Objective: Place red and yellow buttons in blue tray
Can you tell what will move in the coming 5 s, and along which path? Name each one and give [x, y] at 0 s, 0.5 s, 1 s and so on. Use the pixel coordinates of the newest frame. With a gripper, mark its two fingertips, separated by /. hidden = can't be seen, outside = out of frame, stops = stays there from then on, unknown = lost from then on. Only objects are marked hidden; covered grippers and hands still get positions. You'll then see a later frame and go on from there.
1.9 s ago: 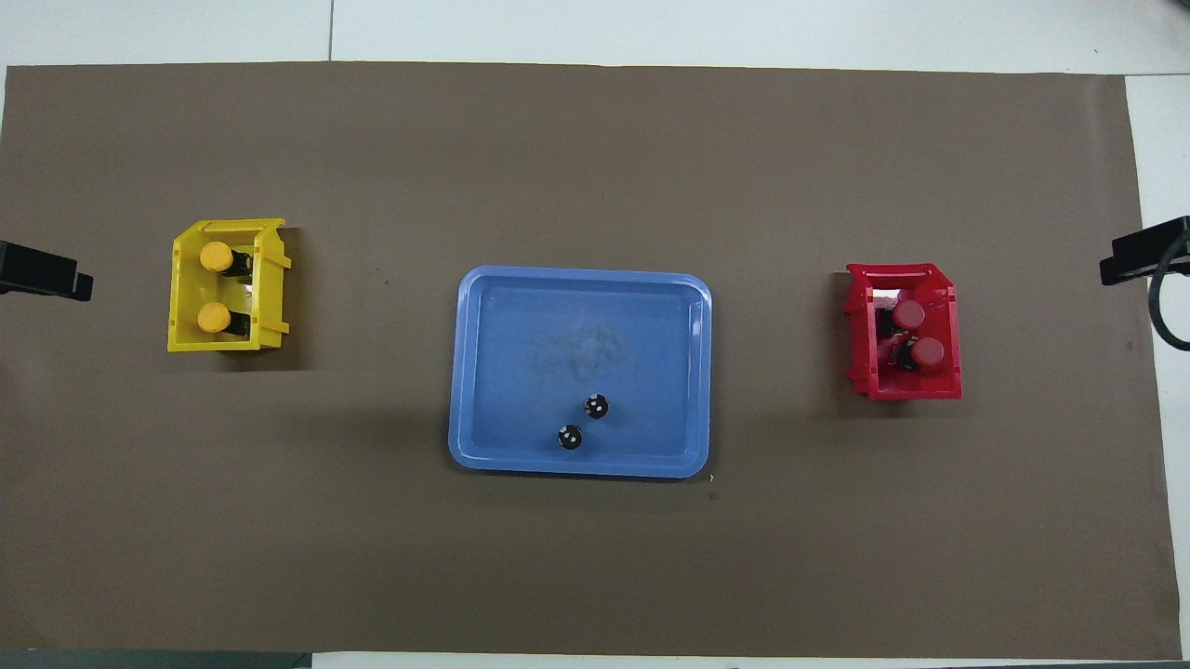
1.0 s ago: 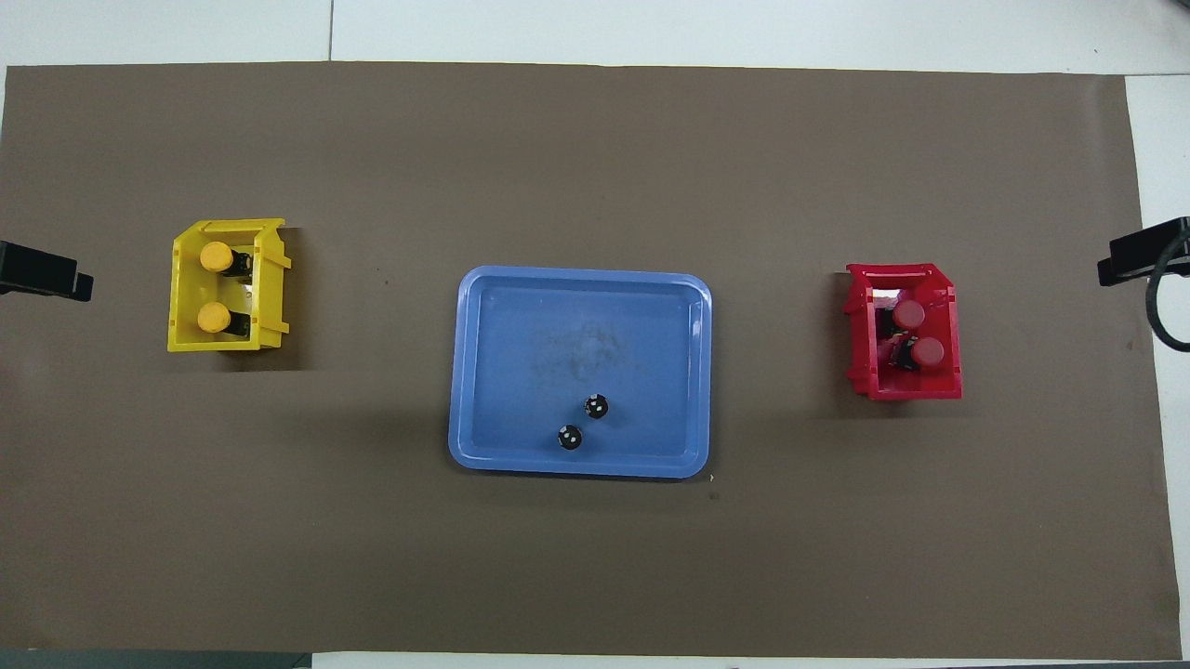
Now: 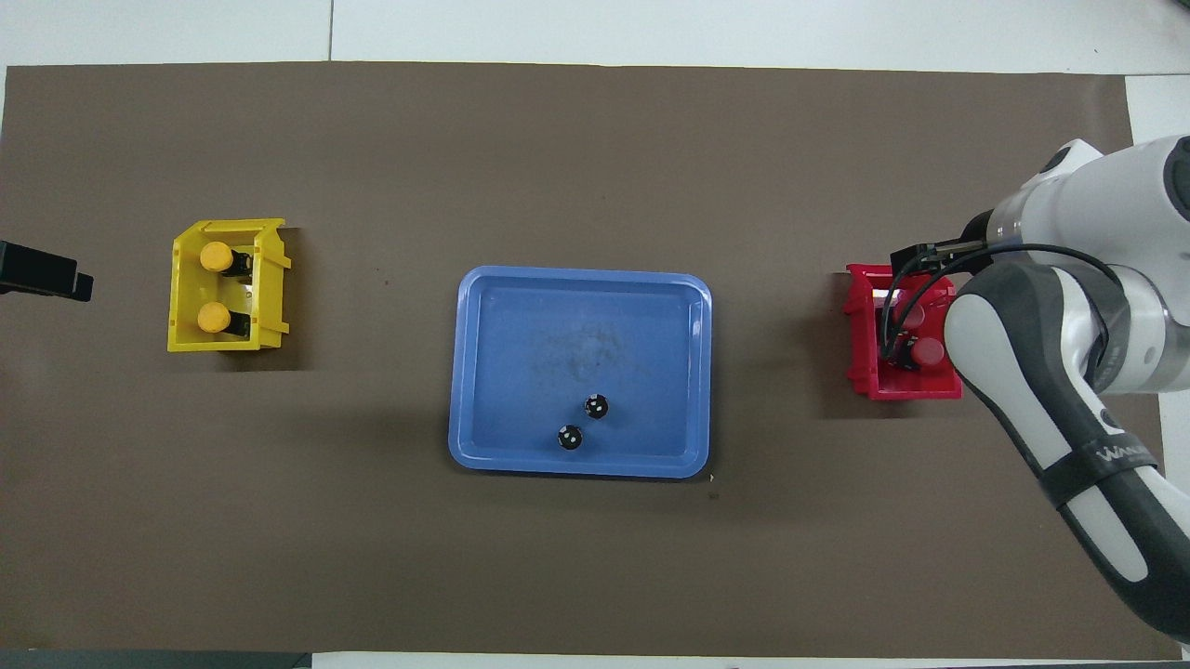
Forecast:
red push button: [904, 316] [904, 316] [904, 316] [904, 316] hidden [666, 284] hidden hidden [599, 312] stops
robot's left gripper: [76, 285]/outside [79, 286]/outside [80, 291]/outside [80, 301]/outside [85, 292]/outside [169, 260]/[101, 255] [220, 245]/[163, 242] [233, 247]/[178, 246] [240, 257]/[193, 258] [201, 223]/[168, 223] [450, 253]/[417, 260]
robot's right gripper: [966, 262]/[900, 269] [941, 291]/[884, 296] [933, 303]/[882, 309] [921, 311]/[889, 315] [944, 270]/[912, 275] [712, 268]/[678, 266] [614, 304]/[583, 302] [620, 312]/[584, 309] [704, 262]/[643, 264] [912, 261]/[857, 291] [942, 307]/[905, 348]

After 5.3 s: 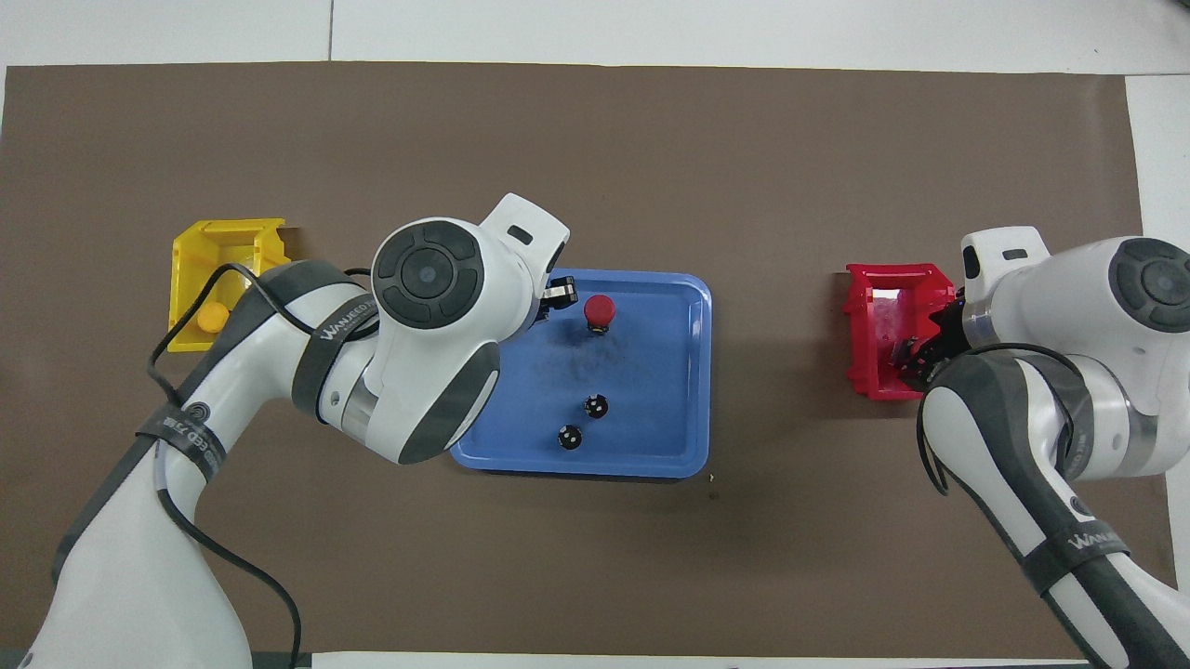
red push button: [920, 353] [920, 353] [920, 353] [920, 353] [923, 323] [763, 289] hidden hidden hidden [656, 323] [656, 323]
yellow push button: [221, 320] [221, 320] [221, 320] hidden [221, 320] [221, 320] [221, 320] [221, 320] [219, 317] [243, 301] [442, 312]
robot's left gripper: [539, 302]/[508, 309] [548, 321]/[519, 328] [564, 317]/[511, 331] [426, 280]/[350, 287] [183, 277]/[93, 267] [186, 282]/[105, 271] [223, 291]/[169, 285] [226, 303]/[174, 299] [232, 310]/[189, 306] [199, 257]/[164, 255] [471, 302]/[438, 305]
robot's right gripper: [936, 321]/[904, 365] [927, 324]/[902, 364] [936, 330]/[912, 368] [930, 337]/[915, 363] [945, 303]/[927, 330] [785, 255]/[755, 273] [691, 279]/[663, 294] [673, 305]/[647, 320] [685, 302]/[641, 329] [841, 230]/[763, 257] [1096, 239]/[1002, 241]

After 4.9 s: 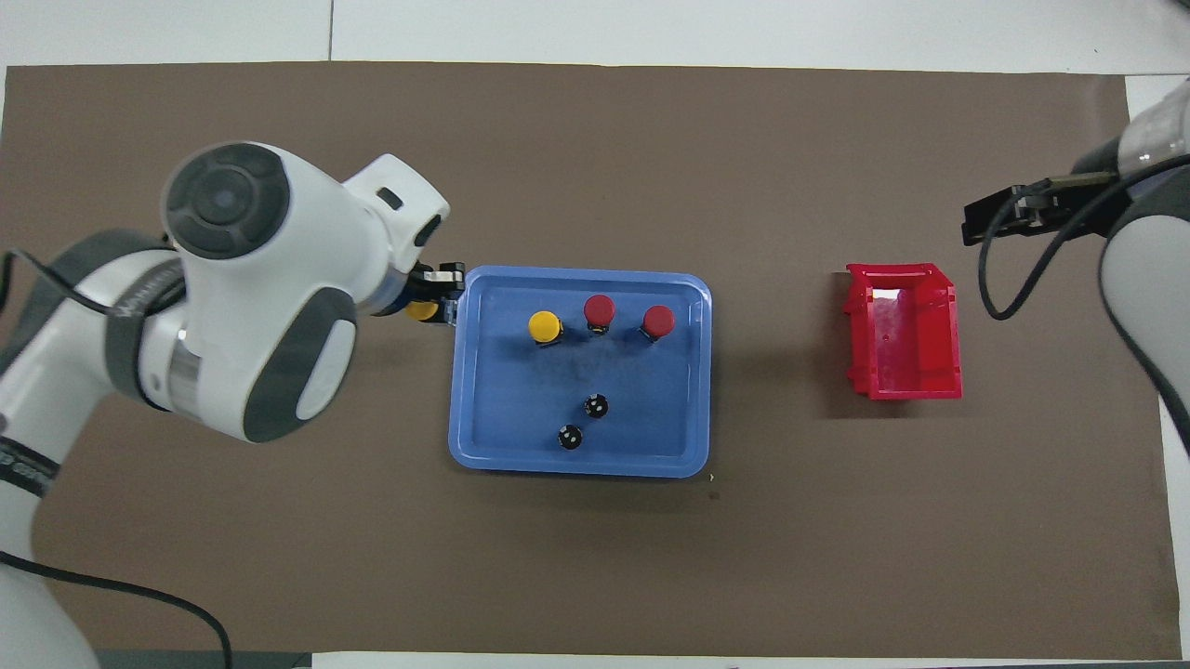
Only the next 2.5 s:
yellow push button: [428, 307] [486, 327] stops
robot's left gripper: [435, 291]/[401, 293] [490, 312]/[461, 315] [497, 318]/[462, 322] [457, 332]/[377, 331] [202, 313]/[106, 311] [101, 295]/outside
robot's right gripper: [1054, 229]/[962, 235] outside/[1109, 282] outside/[1127, 298] stops

